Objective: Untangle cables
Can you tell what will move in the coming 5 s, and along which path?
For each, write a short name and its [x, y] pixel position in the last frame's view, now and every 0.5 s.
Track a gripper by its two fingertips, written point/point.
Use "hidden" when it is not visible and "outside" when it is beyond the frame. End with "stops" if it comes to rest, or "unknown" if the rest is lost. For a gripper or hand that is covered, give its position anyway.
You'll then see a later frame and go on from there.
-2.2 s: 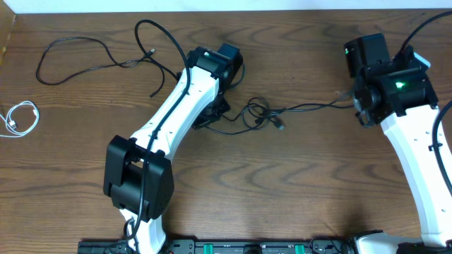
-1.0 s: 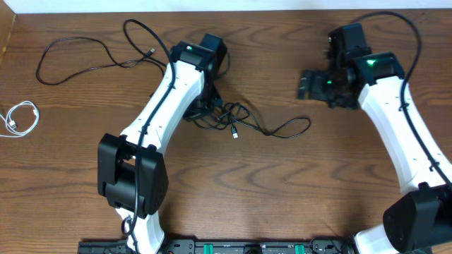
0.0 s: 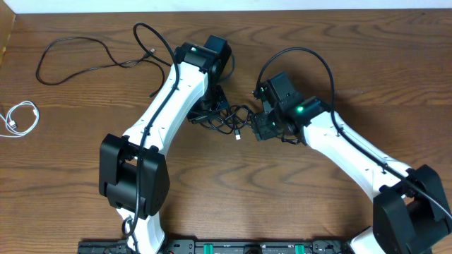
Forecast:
long tangled black cable: [239, 121] [243, 120] [244, 106] [244, 113] [256, 128] [264, 130] [270, 126] [278, 130] [284, 133] stops
left gripper: [203, 119]/[201, 118] [203, 119]/[201, 118] [179, 119]/[177, 117] [181, 121]/[178, 120] [163, 124]/[160, 123] [167, 124]/[157, 124] [188, 121]/[167, 124] [212, 119]/[184, 128] [239, 120]/[206, 133] [274, 135]/[246, 142] [290, 145]/[273, 140]
right gripper: [257, 135]/[254, 120] [263, 131]/[261, 127] [322, 93]/[322, 89] [347, 97]/[348, 93] [382, 97]/[382, 93] [386, 95]/[391, 85] [366, 94]/[375, 75] [324, 104]/[329, 82] [293, 110]/[295, 86] [303, 101]/[307, 77] [308, 97]/[313, 73]

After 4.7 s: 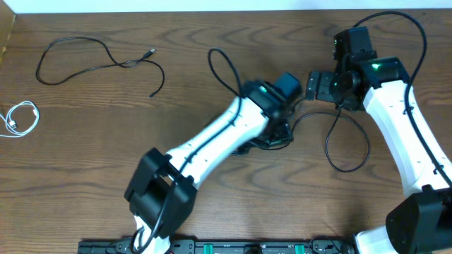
long tangled black cable: [284, 133] [284, 133] [284, 133] [284, 132] [285, 131] [285, 130] [285, 129] [285, 129] [287, 128] [297, 124] [272, 127]
left gripper: [288, 141]/[263, 145] [287, 147]/[273, 138] [270, 150]/[256, 137] [268, 147]/[257, 137] [269, 139]/[265, 135] [270, 136]/[266, 132] [270, 134]/[266, 130] [270, 132]/[266, 128] [268, 129]/[264, 125] [271, 119]/[268, 116] [260, 102]/[257, 101]
right gripper: [307, 97]/[311, 73] [312, 97]/[318, 73] [334, 93]/[343, 69] stops

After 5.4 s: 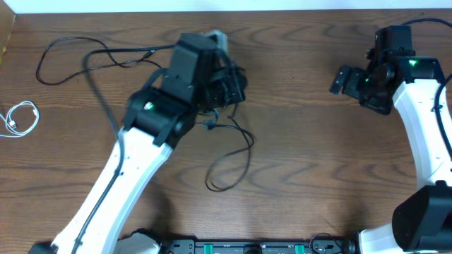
long tangled black cable: [229, 134] [274, 141] [274, 144] [268, 142] [268, 141] [266, 142] [253, 150] [260, 143] [260, 143] [263, 141] [263, 140]
left gripper: [242, 85]/[240, 87] [284, 85]/[284, 89] [290, 83]/[290, 87] [275, 74]/[275, 79] [272, 74]/[272, 78] [262, 82]/[262, 86] [224, 102]/[222, 105] [238, 94]/[236, 97] [250, 90]/[249, 93] [259, 86]/[258, 90] [264, 87]/[262, 91]
right gripper: [331, 92]/[342, 68] [296, 87]/[303, 73] [285, 87]/[288, 75] [272, 93]/[273, 88] [271, 99]/[272, 94] [291, 100]/[294, 93] [312, 102]/[318, 86] [271, 99]/[275, 82] [249, 104]/[249, 86] [258, 96]/[258, 78] [261, 90]/[262, 80]

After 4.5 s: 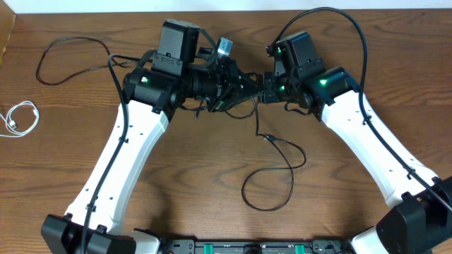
long tangled black cable: [263, 141] [263, 140] [251, 137] [239, 135] [200, 136] [145, 137] [111, 138] [97, 141] [98, 148] [96, 154] [95, 157]
left gripper: [260, 85]/[258, 90] [264, 87]/[262, 91] [221, 103]/[219, 106] [201, 110]/[198, 113] [162, 111]/[160, 114] [105, 113]/[102, 117] [69, 115]/[67, 119] [53, 124]/[50, 128] [48, 141]/[46, 145] [37, 139]/[33, 154] [31, 117]/[23, 152]
right gripper: [258, 96]/[258, 78] [261, 89]/[262, 80] [286, 92]/[286, 87] [293, 94]/[295, 90] [289, 96]/[292, 84] [282, 99]/[289, 75] [281, 99]/[288, 73] [280, 99]/[287, 73] [280, 98]/[287, 72] stops

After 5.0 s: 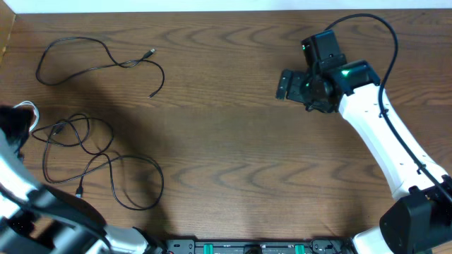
long tangled black cable: [95, 157] [95, 157] [96, 158] [96, 158] [96, 156] [94, 148] [94, 138] [97, 137] stops
left gripper: [27, 116]/[20, 152] [83, 125]/[71, 161] [140, 134]/[121, 169] [141, 144]/[131, 164] [140, 148]/[136, 156] [129, 132]/[126, 139] [115, 105]/[115, 119] [102, 95]/[107, 124] [85, 99]/[85, 127] [73, 102]/[69, 128] [81, 105]/[74, 130]
right gripper: [278, 97]/[284, 71] [270, 99]/[276, 72] [263, 101]/[268, 73] [263, 101]/[268, 74] [263, 102]/[268, 74] [263, 102]/[268, 74] [263, 102]/[268, 74] [264, 102]/[269, 75] [264, 103]/[269, 76] [263, 105]/[267, 78] [255, 109]/[258, 82]

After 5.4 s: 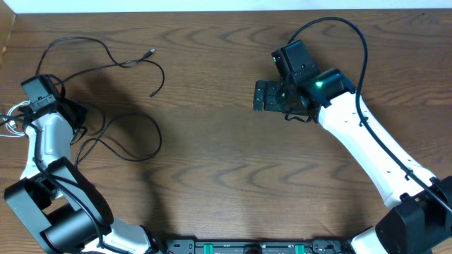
long tangled black cable: [100, 135] [99, 137] [99, 138] [93, 139] [90, 140] stops
left gripper: [85, 113]/[76, 135] [84, 125]/[75, 145] [87, 129]/[76, 151] [115, 112]/[116, 123] [137, 108]/[144, 121] [156, 109]/[168, 128] [160, 109]/[172, 130] stops
right gripper: [254, 109]/[257, 82] [254, 109]/[256, 82] [253, 110]/[256, 82] [253, 111]/[256, 83] [268, 130]/[270, 101] [286, 153]/[287, 123] [307, 204]/[303, 172] [319, 222]/[313, 188] [328, 213]/[323, 180] [350, 190]/[349, 153] [347, 181]/[350, 145]

